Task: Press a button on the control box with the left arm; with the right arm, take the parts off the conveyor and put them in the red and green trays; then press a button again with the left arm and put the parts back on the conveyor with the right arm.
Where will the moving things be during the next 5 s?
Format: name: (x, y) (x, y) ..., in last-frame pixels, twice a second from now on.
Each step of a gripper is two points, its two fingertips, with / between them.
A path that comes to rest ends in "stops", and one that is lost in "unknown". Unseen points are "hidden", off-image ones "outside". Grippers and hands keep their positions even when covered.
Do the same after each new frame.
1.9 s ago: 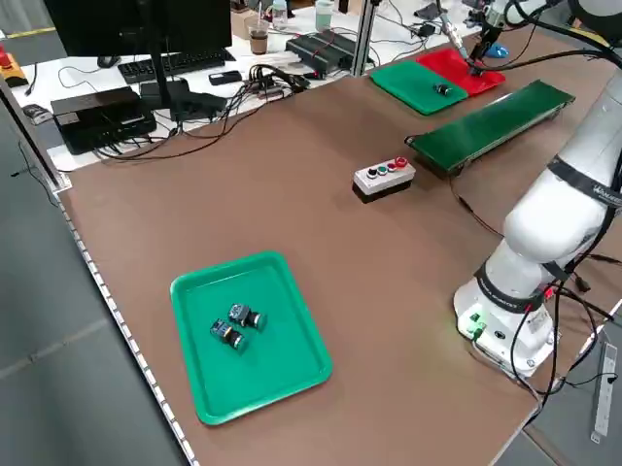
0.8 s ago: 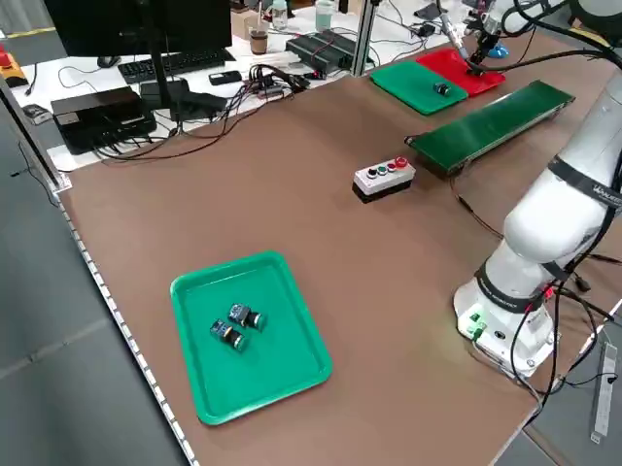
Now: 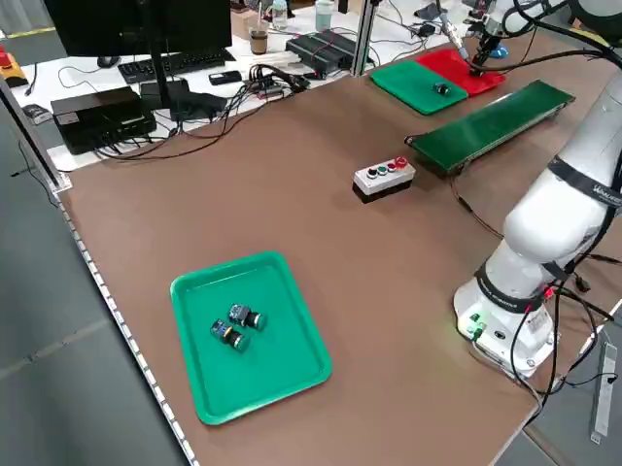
red push-button switch: (476, 71) (481, 64) (486, 58) (499, 57) (516, 61) (534, 65) (541, 72) (540, 82) (539, 87) stops
black robot gripper: (471, 71)/(476, 75) (477, 64)/(479, 69) (483, 56)/(482, 63) (497, 56)/(494, 62) (516, 59)/(512, 65) (535, 63)/(530, 69) (541, 70)/(537, 76) (540, 80)/(536, 86) (539, 84)/(534, 90) (538, 83)/(531, 89) (506, 79)/(508, 83)

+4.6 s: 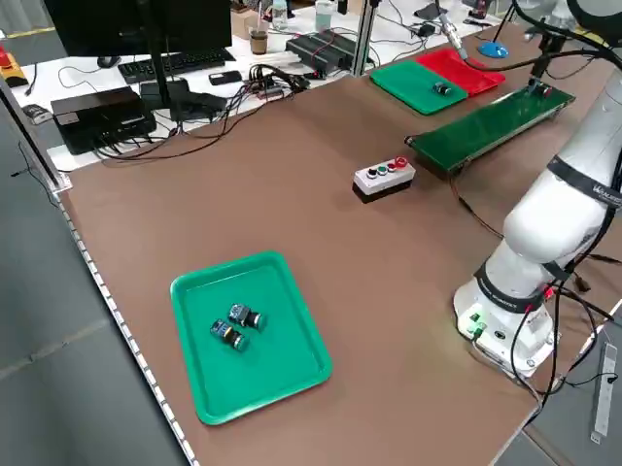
black robot gripper: (537, 83)/(531, 89) (498, 79)/(503, 82) (459, 75)/(475, 74) (445, 78)/(462, 76) (439, 82)/(455, 80) (436, 84)/(450, 85) (433, 86)/(445, 90) (432, 88)/(442, 93) stops

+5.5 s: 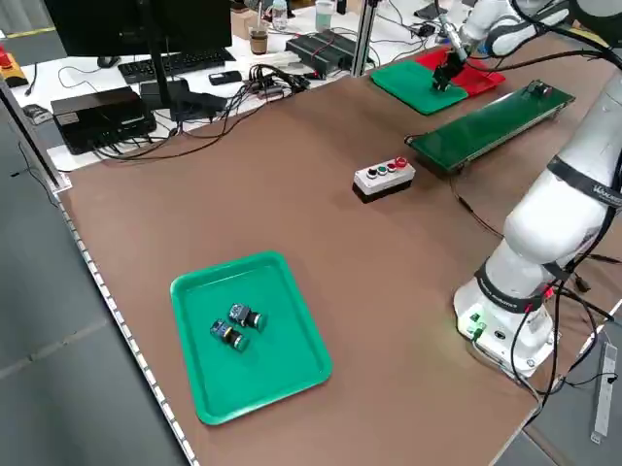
green push-button switch: (442, 85) (460, 67) (466, 83) (472, 100) (478, 116) (477, 121) stops
black robot gripper: (436, 84)/(441, 89) (453, 67)/(460, 71) (459, 83)/(466, 87) (465, 100)/(473, 104) (471, 116)/(479, 120) (467, 119)/(478, 125) outside outside outside outside outside

